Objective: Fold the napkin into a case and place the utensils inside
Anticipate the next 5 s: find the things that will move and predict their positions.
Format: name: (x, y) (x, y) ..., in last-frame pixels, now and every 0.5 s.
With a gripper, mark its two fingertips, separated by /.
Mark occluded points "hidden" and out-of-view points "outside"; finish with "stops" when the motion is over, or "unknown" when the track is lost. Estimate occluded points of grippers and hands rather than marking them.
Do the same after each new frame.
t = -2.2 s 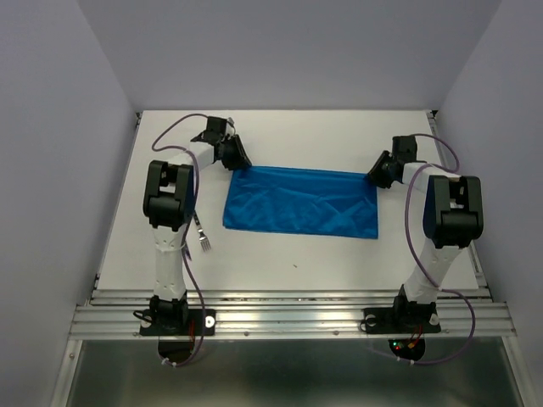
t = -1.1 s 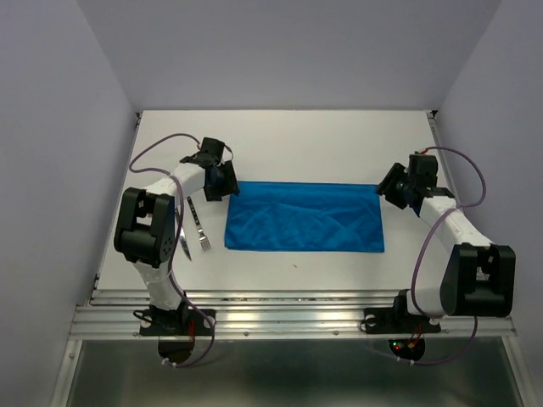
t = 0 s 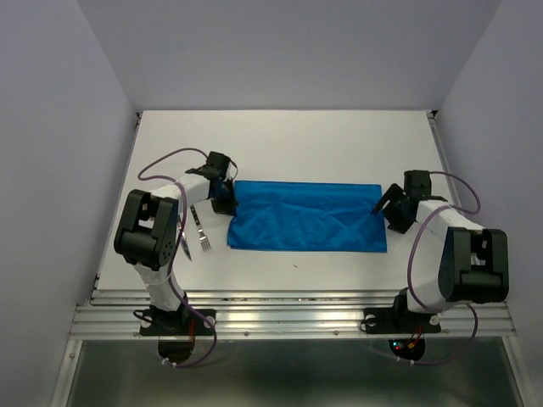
blue cloth napkin: (307, 216) (303, 216) (297, 214) (294, 214) (296, 214) (297, 212) (302, 211) (315, 212) stops
robot's left gripper: (235, 214)/(235, 214) (230, 207)/(230, 207) (228, 200)/(228, 200) (214, 209)/(230, 206) (223, 213)/(228, 212) (231, 212)/(231, 212) (241, 188)/(241, 188) (284, 181)/(284, 181) (319, 194)/(319, 194) (337, 206)/(337, 206) (350, 199)/(350, 199)
robot's right gripper: (374, 212)/(388, 225) (366, 207)/(379, 220) (358, 207)/(371, 220) (360, 208)/(373, 221) (360, 208)/(373, 221) (360, 208)/(373, 221) (357, 208)/(370, 221) (357, 208)/(368, 221) (362, 217)/(365, 221) (358, 215)/(360, 217) (348, 213)/(349, 215)

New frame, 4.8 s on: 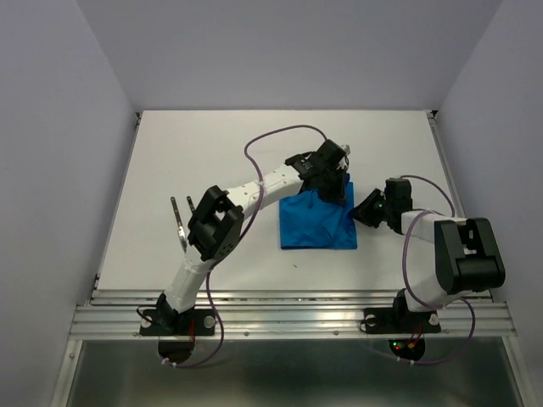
robot's left gripper: (345, 203)/(345, 203) (351, 201)/(351, 201) (352, 204)/(352, 203) (343, 205)/(359, 205) (315, 187)/(328, 187) (275, 227)/(291, 226) (276, 231)/(289, 230) (277, 232)/(289, 231) (276, 244)/(286, 245) (279, 247)/(287, 248) (279, 242)/(285, 243)
robot's right gripper: (350, 214)/(352, 215) (347, 213)/(349, 215) (347, 214)/(349, 215) (354, 216)/(357, 219) (370, 225)/(374, 228) (362, 225)/(373, 231) (358, 224)/(366, 228) (353, 233)/(360, 236) stops

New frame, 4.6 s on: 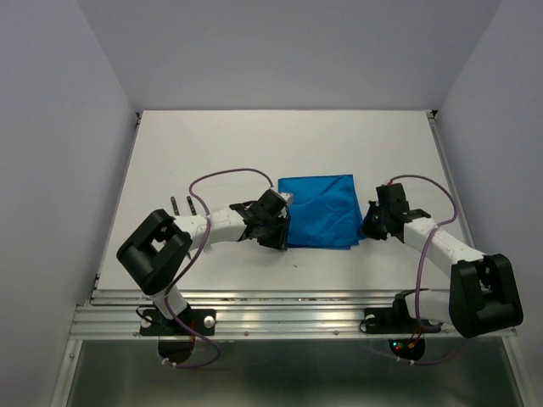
robot's left gripper: (279, 246)/(286, 248) (280, 241)/(285, 242) (280, 241)/(285, 242) (280, 242)/(285, 243) (279, 241)/(284, 242) (280, 231)/(288, 233) (279, 225)/(287, 227) (278, 225)/(287, 226) (278, 223)/(286, 225) stops
robot's right gripper: (358, 233)/(358, 233) (356, 234)/(361, 236) (353, 236)/(356, 237) (352, 236)/(353, 236) (364, 227)/(364, 227) (357, 231)/(363, 233) (351, 234)/(358, 237) (353, 238)/(353, 238) (363, 231)/(363, 231) (362, 230)/(375, 236) (364, 226)/(373, 229)

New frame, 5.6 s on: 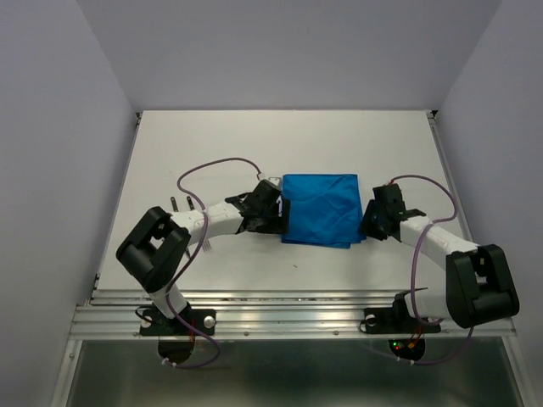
robot's left gripper: (267, 229)/(288, 230) (277, 230)/(293, 230) (287, 231)/(290, 231) (297, 232)/(297, 232) (291, 239)/(291, 239) (283, 235)/(294, 234) (281, 237)/(290, 236) (280, 240)/(290, 240) (284, 242)/(284, 242) stops
robot's right gripper: (359, 230)/(366, 233) (355, 231)/(363, 235) (356, 234)/(356, 234) (355, 230)/(355, 230) (354, 228)/(368, 235) (355, 233)/(363, 237) (357, 236)/(357, 236) (356, 240)/(356, 240) (353, 236)/(358, 239) (355, 234)/(365, 239) (351, 247)/(358, 252)

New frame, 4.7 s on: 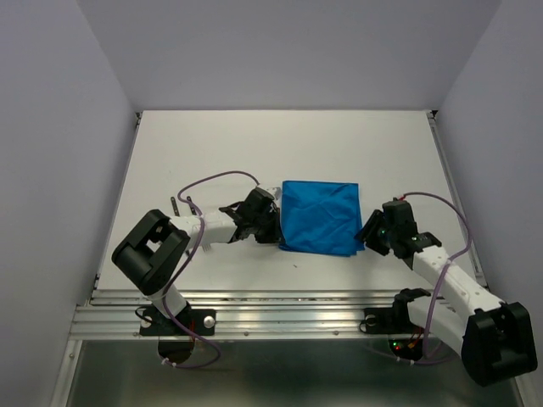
robot's left gripper: (284, 241)/(284, 241) (284, 241)/(284, 241) (284, 241)/(285, 241) (277, 237)/(292, 238) (277, 235)/(289, 236) (284, 243)/(292, 245) (288, 250)/(291, 251) (286, 247)/(294, 249) (283, 243)/(290, 244) (286, 241)/(288, 241) (283, 238)/(283, 238)
robot's right gripper: (355, 238)/(365, 244) (349, 248)/(353, 250) (353, 247)/(353, 247) (357, 235)/(357, 235) (365, 239)/(365, 239) (365, 239)/(365, 239) (365, 239)/(365, 239) (365, 239)/(365, 239) (365, 239)/(365, 239) (364, 239)/(364, 239) (364, 232)/(364, 232)

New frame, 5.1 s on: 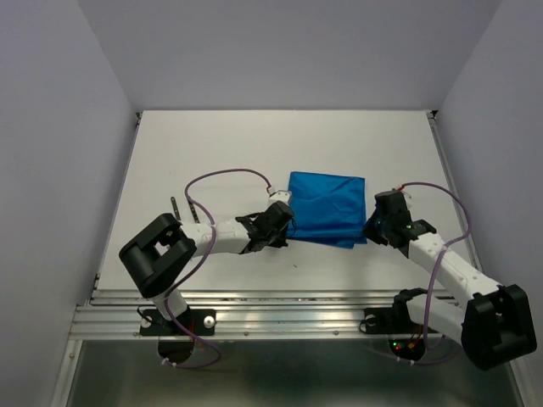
robot's left gripper: (282, 237)/(282, 237) (281, 236)/(285, 236) (280, 237)/(287, 239) (286, 236)/(286, 236) (283, 232)/(283, 232) (275, 220)/(275, 220) (275, 226)/(284, 228) (284, 233)/(287, 233) (282, 230)/(288, 231) (286, 225)/(289, 225) (288, 221)/(288, 221)
robot's right gripper: (364, 232)/(364, 232) (364, 230)/(364, 230) (364, 228)/(364, 228) (364, 227)/(364, 227) (363, 228)/(363, 228) (359, 225)/(359, 225) (361, 219)/(361, 219) stops

